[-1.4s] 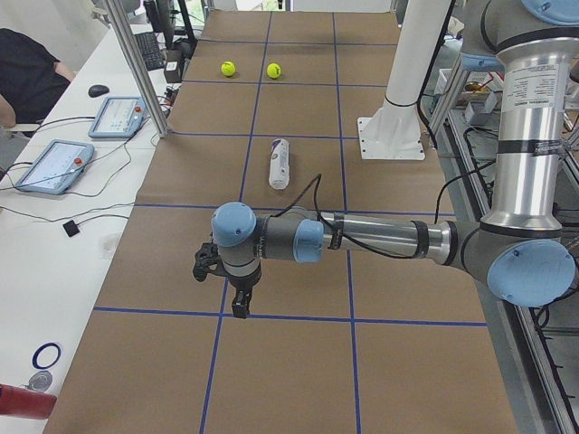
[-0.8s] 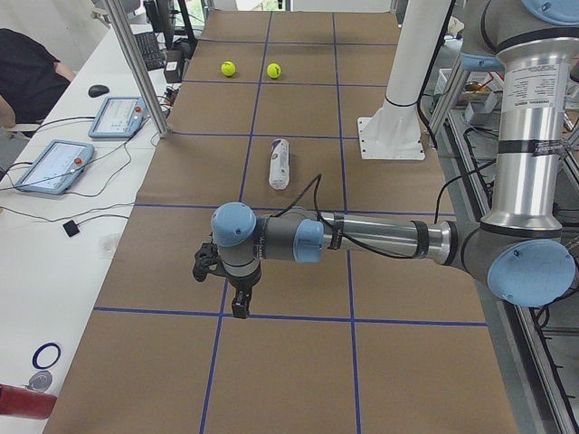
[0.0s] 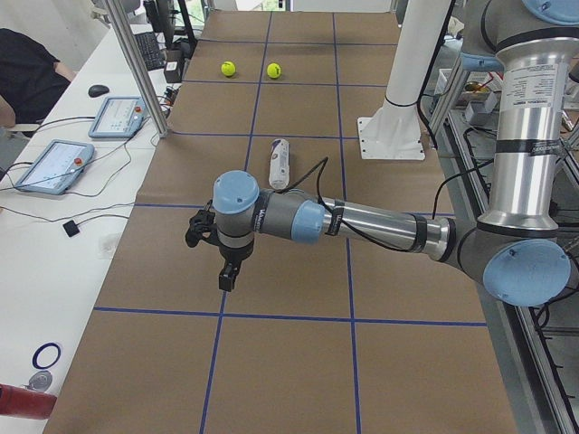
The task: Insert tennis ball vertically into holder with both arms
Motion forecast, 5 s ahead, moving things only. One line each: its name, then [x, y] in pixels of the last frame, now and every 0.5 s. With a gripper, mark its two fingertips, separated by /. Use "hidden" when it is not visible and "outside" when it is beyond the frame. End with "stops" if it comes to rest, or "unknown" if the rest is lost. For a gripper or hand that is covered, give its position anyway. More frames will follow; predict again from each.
robot's left gripper: [225, 281]/[239, 252] [210, 214]/[232, 195] [243, 153]/[264, 142] [265, 135]/[286, 126] [265, 128]/[286, 122] [266, 126]/[287, 121] [268, 131]/[289, 127] [269, 135]/[290, 133] [268, 138]/[289, 136] stops

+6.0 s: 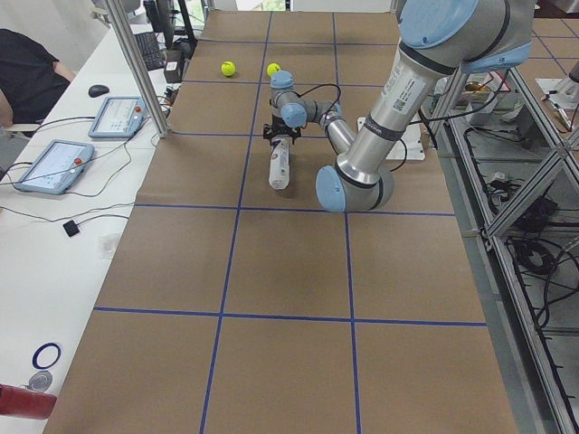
white tennis ball can: [280, 164] [280, 164] [280, 164] [281, 163] [281, 162] [281, 152] [281, 134] [281, 118] [281, 102] [278, 104] [275, 108]
robot's left gripper: [272, 146]/[292, 145] [272, 147]/[292, 147] [272, 149]/[292, 148] [273, 148]/[293, 147] [274, 147]/[292, 147] [273, 140]/[289, 140] [273, 118]/[290, 118] [272, 87]/[289, 84] [267, 74]/[284, 68] [263, 78]/[280, 71] [260, 89]/[276, 80]

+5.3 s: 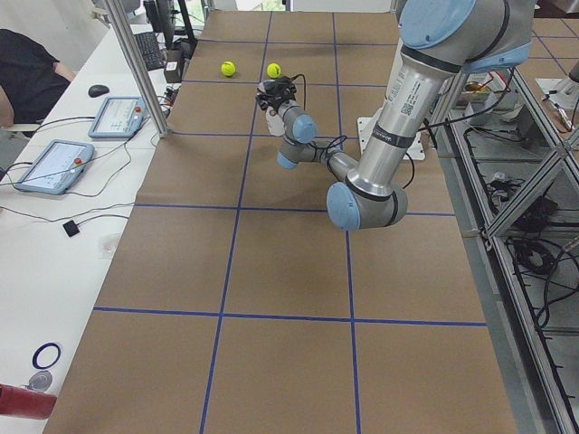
white tennis ball can: [273, 109] [273, 114] [273, 119] [274, 121] [275, 122] [278, 122] [281, 122] stops
robot's left gripper: [259, 89]/[276, 80] [259, 100]/[275, 91] [260, 103]/[276, 94] [260, 104]/[276, 96] [264, 105]/[280, 97] [265, 104]/[281, 96] stops

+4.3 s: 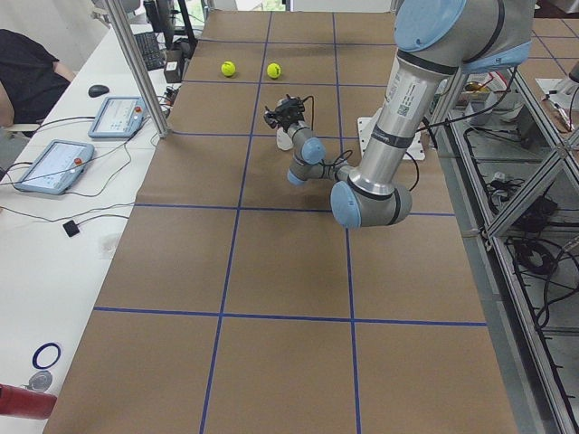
robot's left gripper: [267, 108]/[286, 97] [266, 102]/[286, 92] [263, 113]/[285, 104] [267, 127]/[288, 118] [269, 132]/[290, 124] [273, 138]/[294, 130] stops
robot's right gripper: [284, 7]/[283, 0] [284, 7]/[283, 1] [284, 7]/[283, 1] [283, 6]/outside [283, 10]/[282, 3] [281, 23]/[280, 17] [273, 42]/[273, 35] [272, 59]/[271, 51] [275, 67]/[274, 58] [275, 70]/[273, 62] [274, 74]/[272, 65]

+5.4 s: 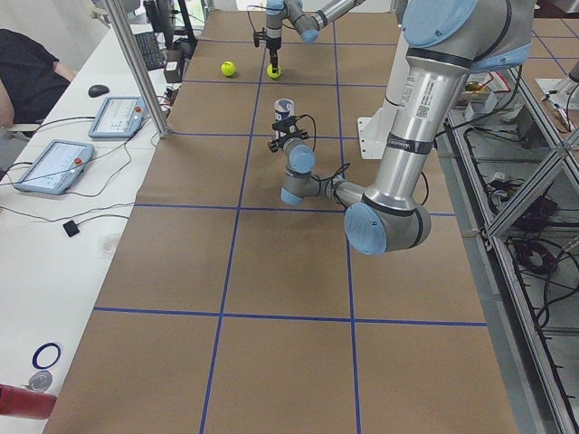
yellow tennis ball: [273, 71] [273, 71] [273, 71] [273, 70] [271, 68] [266, 61] [260, 53] stops
robot's right gripper: [274, 75]/[272, 66] [272, 77]/[270, 67] [273, 77]/[271, 68] [273, 77]/[271, 69] [272, 76]/[271, 70] [262, 62]/[262, 58] [257, 55]/[256, 51] stops

